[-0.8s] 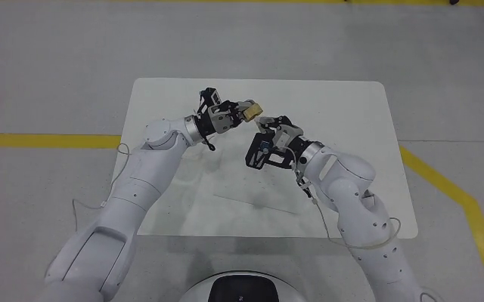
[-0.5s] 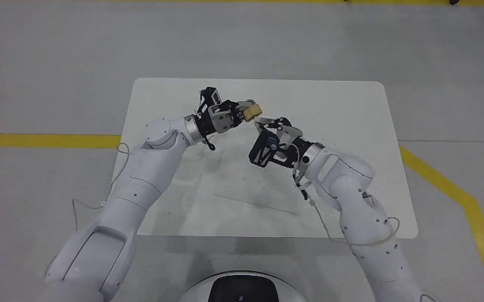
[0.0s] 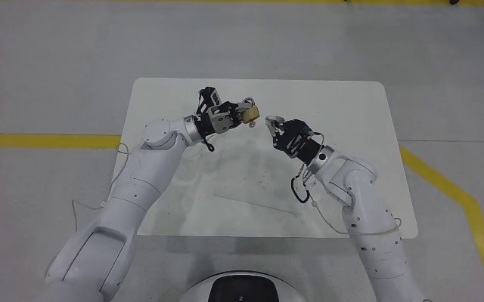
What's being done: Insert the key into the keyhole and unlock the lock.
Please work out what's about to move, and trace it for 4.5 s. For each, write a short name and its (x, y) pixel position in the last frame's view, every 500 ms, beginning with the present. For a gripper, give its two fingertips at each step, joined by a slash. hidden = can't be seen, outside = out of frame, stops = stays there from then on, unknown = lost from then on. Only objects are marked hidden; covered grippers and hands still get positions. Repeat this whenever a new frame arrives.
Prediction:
brass padlock: (250, 111) (249, 108) (249, 107) (249, 108) (246, 107) (230, 96) (230, 117) (238, 141) (245, 152) (251, 163)
small silver key: (252, 124) (251, 120) (252, 120) (252, 119) (250, 117) (235, 107) (234, 129) (238, 152) (240, 161) (241, 170)
robot's left gripper: (254, 106)/(254, 106) (253, 103)/(253, 103) (253, 102)/(253, 101) (253, 103)/(252, 102) (252, 103)/(252, 102) (243, 95)/(243, 94) (232, 114)/(232, 113) (251, 156)/(251, 156) (248, 162)/(259, 159) (213, 118)/(217, 104)
robot's right gripper: (264, 120)/(264, 119) (253, 132)/(267, 111) (245, 131)/(255, 112) (248, 120)/(248, 119) (252, 117)/(253, 116) (250, 121)/(255, 114) (251, 132)/(292, 93) (270, 124)/(317, 91) stops

